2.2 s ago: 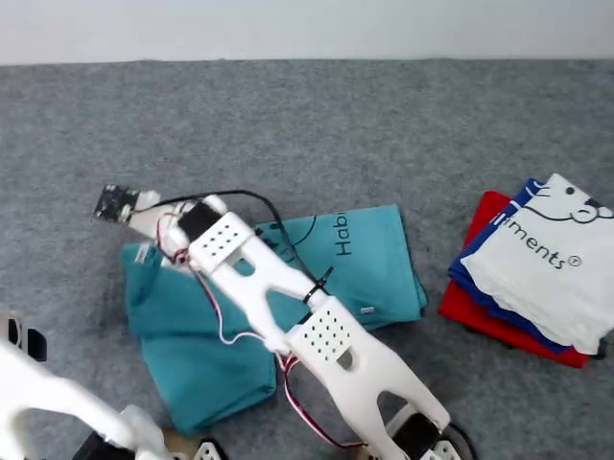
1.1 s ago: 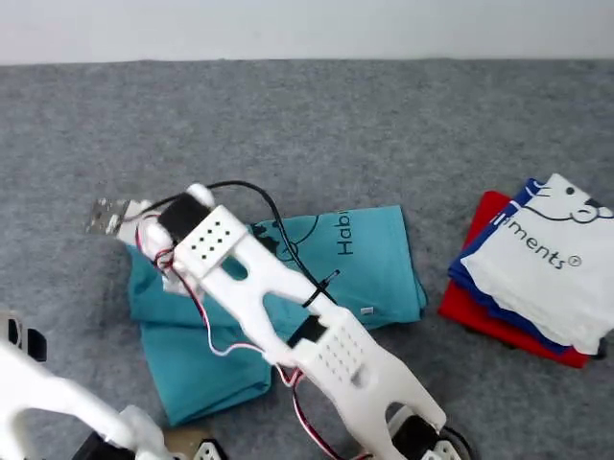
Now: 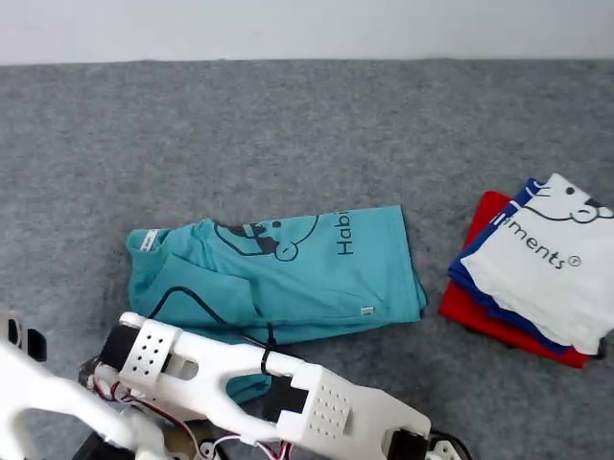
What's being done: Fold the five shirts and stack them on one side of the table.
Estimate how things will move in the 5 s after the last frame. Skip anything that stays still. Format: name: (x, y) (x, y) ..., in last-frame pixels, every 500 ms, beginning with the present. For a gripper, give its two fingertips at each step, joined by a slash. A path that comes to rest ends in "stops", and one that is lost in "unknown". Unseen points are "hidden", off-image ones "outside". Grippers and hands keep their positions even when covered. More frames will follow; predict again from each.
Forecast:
teal printed shirt: (257, 295) (257, 295) (262, 290) (272, 277) stops
right gripper: (180, 395)/(178, 422) (182, 389)/(178, 403) (185, 352)/(181, 359) (192, 268)/(186, 275) (209, 242)/(202, 250) (190, 257)/(183, 270) (173, 262)/(167, 280) (168, 230)/(161, 244) (244, 233)/(229, 246) (319, 236)/(296, 247) (395, 240)/(364, 248)

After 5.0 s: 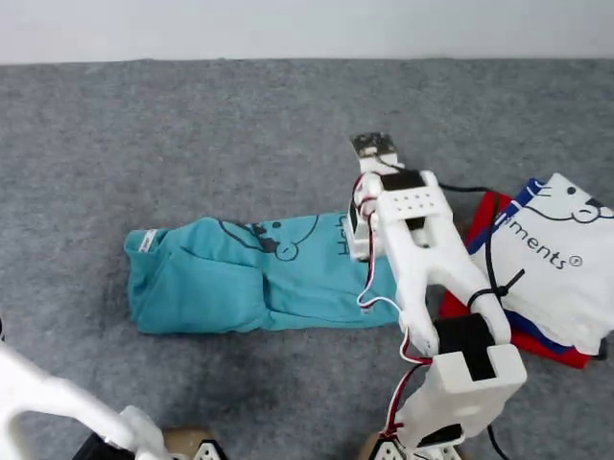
teal printed shirt: (274, 273) (264, 271) (255, 269) (245, 267) (217, 265) (202, 268) (201, 274) stops
right gripper: (395, 240)/(364, 248) (368, 234)/(344, 242) (341, 229)/(325, 236) (314, 223)/(306, 230) (226, 218)/(218, 225) (183, 221)/(175, 231) (211, 241)/(201, 254) (197, 268)/(188, 281) (164, 285)/(158, 298) (158, 267)/(153, 281) (180, 258)/(173, 271)

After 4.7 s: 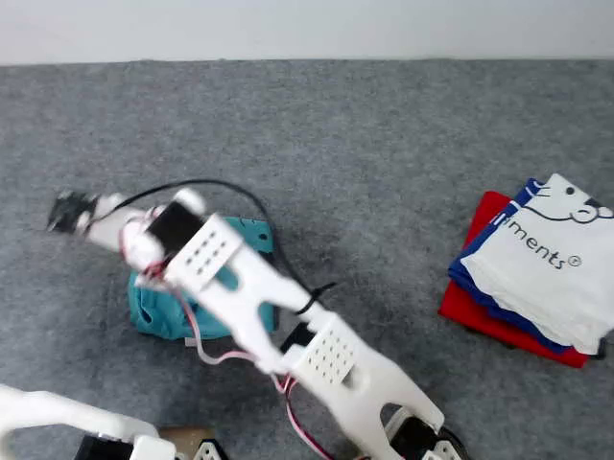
right gripper: (158, 252)/(153, 266) (194, 262)/(186, 274) (149, 246)/(143, 261) (201, 248)/(194, 261) (134, 300)/(129, 316) (192, 260)/(185, 274) (249, 221)/(240, 232) (201, 251)/(194, 264) (143, 280)/(139, 296) (185, 249)/(175, 262) (242, 261)/(221, 275)

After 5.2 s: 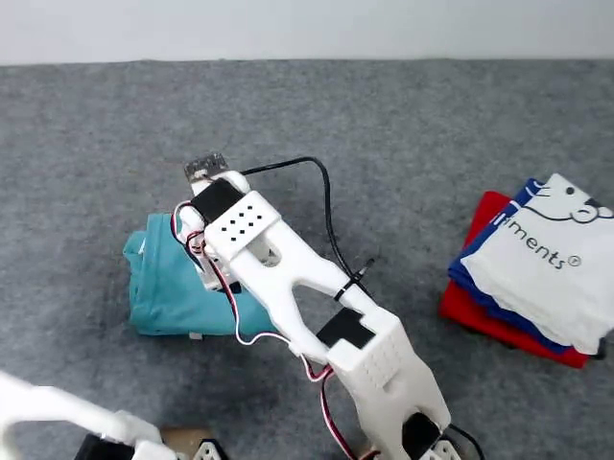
teal printed shirt: (205, 274) (212, 273) (219, 272) (275, 255) (343, 234) (343, 234) (343, 234) (341, 235) (340, 237) stops
right gripper: (264, 275)/(237, 290) (271, 277)/(250, 291) (278, 279)/(264, 292) (333, 243)/(322, 256) (400, 197)/(390, 211) (376, 229)/(363, 239) (337, 292)/(324, 303) (316, 274)/(303, 285) (295, 255)/(282, 266) (331, 209)/(316, 217) (365, 217)/(328, 222)

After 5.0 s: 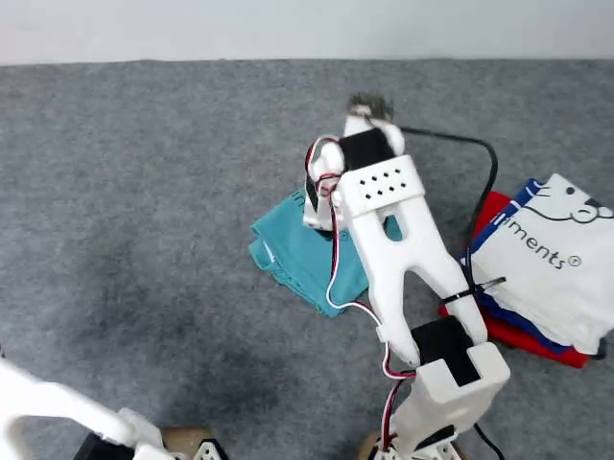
teal printed shirt: (339, 240) (339, 239) (338, 236) (349, 215) (403, 180) (472, 195) (516, 220) (536, 243) (539, 247) stops
right gripper: (365, 217)/(328, 222) (382, 241)/(352, 236) (369, 239)/(362, 236) (376, 212)/(368, 210) (419, 180)/(409, 178) (486, 199)/(476, 196) (546, 215)/(536, 212) (591, 223)/(582, 219) (594, 233)/(571, 224) (570, 266)/(545, 257) (565, 279)/(541, 271)

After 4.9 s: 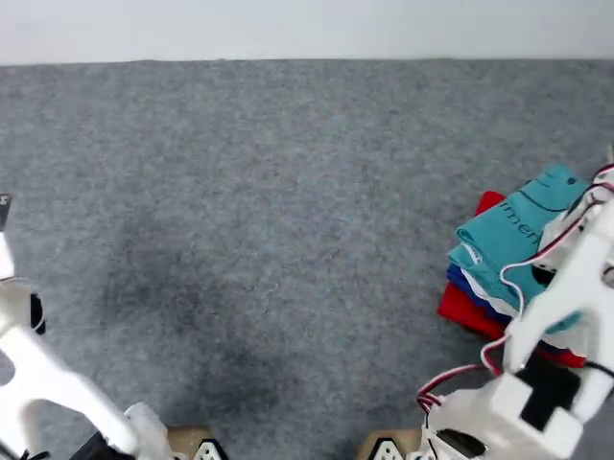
left gripper: (26, 303)/(35, 300) (70, 264)/(80, 264) (134, 228)/(145, 230) (187, 215)/(196, 216) (199, 244)/(206, 245) (203, 268)/(211, 269) (204, 287)/(212, 288) stops
right gripper: (564, 284)/(540, 275) (568, 263)/(547, 253) (477, 291)/(462, 286) (426, 280)/(416, 278) (408, 302)/(398, 302) (408, 315)/(398, 315) (413, 333)/(403, 333) (455, 348)/(447, 345) (465, 354)/(457, 350) stops

